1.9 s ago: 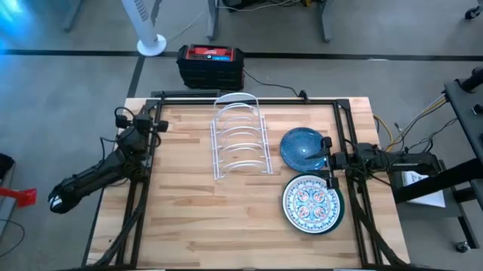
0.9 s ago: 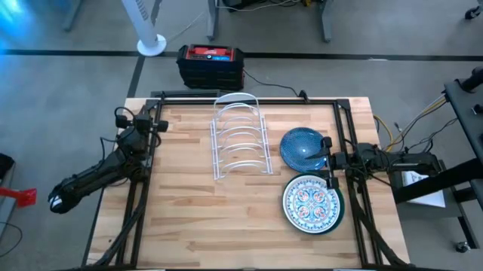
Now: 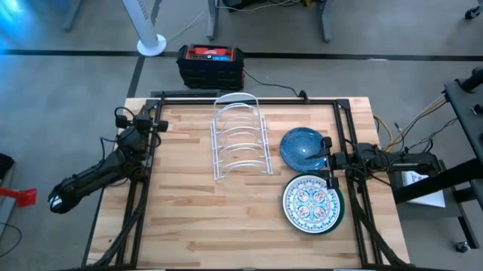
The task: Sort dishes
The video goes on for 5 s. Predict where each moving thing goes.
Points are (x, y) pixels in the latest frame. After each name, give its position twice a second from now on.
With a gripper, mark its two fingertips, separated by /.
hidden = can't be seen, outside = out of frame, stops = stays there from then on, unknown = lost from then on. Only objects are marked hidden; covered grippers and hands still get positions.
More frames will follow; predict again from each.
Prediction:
robot's left gripper: (145, 106)/(146, 106) (145, 106)/(145, 106) (145, 106)/(145, 106) (145, 106)/(145, 106) (145, 106)/(145, 106) (150, 97)/(150, 97) (169, 112)/(169, 112) (180, 119)/(180, 119) (191, 121)/(191, 121) (209, 141)/(209, 141) (222, 149)/(222, 149)
robot's right gripper: (307, 170)/(305, 159) (307, 170)/(305, 159) (307, 170)/(305, 159) (307, 170)/(305, 159) (307, 170)/(305, 159) (306, 154)/(307, 144) (306, 154)/(308, 144) (307, 153)/(308, 144) (315, 147)/(317, 141) (310, 163)/(314, 158) (320, 181)/(323, 174)

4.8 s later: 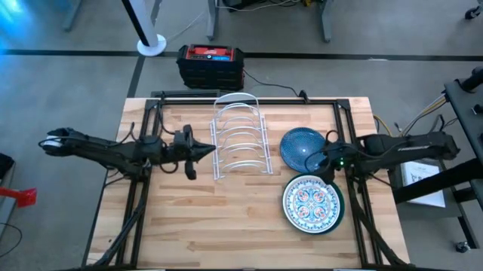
robot's left gripper: (217, 148)/(217, 148) (226, 150)/(226, 150) (228, 150)/(228, 150) (228, 151)/(228, 151) (228, 151)/(228, 151) (229, 149)/(229, 149) (229, 149)/(229, 149) (229, 150)/(229, 150) (229, 151)/(229, 151) (228, 151)/(228, 151) (227, 155)/(227, 155)
robot's right gripper: (315, 173)/(319, 166) (326, 186)/(330, 178) (325, 185)/(329, 178) (322, 187)/(326, 179) (323, 187)/(327, 179) (323, 186)/(328, 179) (320, 187)/(323, 182) (321, 184)/(322, 183) (321, 181)/(321, 181) (324, 191)/(326, 187) (322, 194)/(327, 186)

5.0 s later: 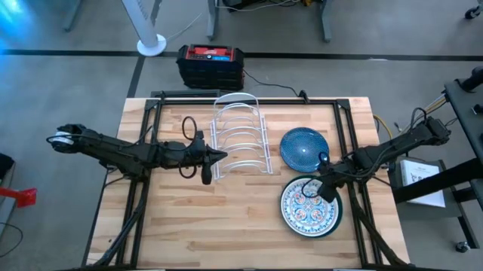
robot's left gripper: (227, 155)/(227, 155) (228, 155)/(228, 155) (228, 155)/(228, 155) (227, 155)/(227, 155) (227, 155)/(227, 155) (227, 155)/(227, 155) (227, 155)/(227, 155) (227, 155)/(227, 155) (248, 181)/(248, 181) (269, 188)/(269, 188) (265, 188)/(265, 188)
robot's right gripper: (321, 194)/(327, 186) (320, 194)/(326, 186) (318, 196)/(324, 187) (316, 197)/(321, 189) (315, 197)/(320, 190) (313, 196)/(315, 191) (313, 193)/(314, 193) (318, 187)/(318, 187) (317, 185)/(317, 185) stops

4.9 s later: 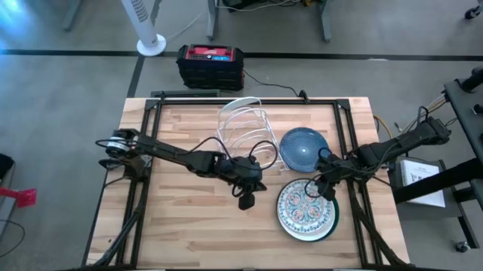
robot's left gripper: (266, 189)/(266, 189) (241, 171)/(241, 171) (224, 161)/(224, 161) (258, 184)/(258, 184) (275, 196)/(276, 200) (279, 190)/(282, 198) (283, 188)/(285, 196) (284, 185)/(287, 193) (286, 191)/(288, 199) (291, 196)/(292, 203) (294, 200)/(294, 202)

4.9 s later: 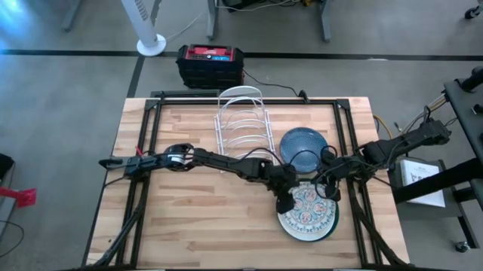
robot's right gripper: (312, 182)/(312, 182) (313, 182)/(313, 182) (320, 180)/(320, 174) (334, 191)/(333, 182) (332, 198)/(331, 189) (327, 204)/(326, 194) (322, 202)/(322, 193) (318, 205)/(318, 198) (317, 202)/(317, 201) stops

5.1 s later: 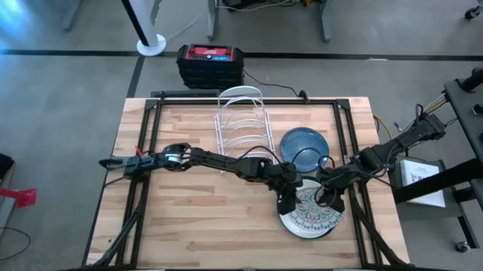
patterned plate: (315, 209) (317, 208) (316, 206) (316, 199) (310, 170) (309, 146) (300, 137) (284, 125) (267, 113) (258, 100) (256, 99)
robot's left gripper: (300, 196)/(300, 201) (300, 198)/(300, 202) (301, 193)/(301, 202) (290, 173)/(291, 183) (277, 153)/(278, 164) (257, 138)/(260, 149) (244, 132)/(247, 144) (234, 122)/(238, 133) (231, 109)/(235, 120) (224, 99)/(228, 110) (208, 85)/(215, 94)
robot's right gripper: (320, 203)/(320, 202) (322, 202)/(322, 201) (321, 199)/(321, 198) (322, 193)/(322, 192) (318, 164)/(318, 163) (320, 140)/(320, 139) (304, 137)/(305, 135) (285, 122)/(285, 121) (274, 109)/(274, 108) (268, 95)/(268, 93) (264, 94)/(264, 92)

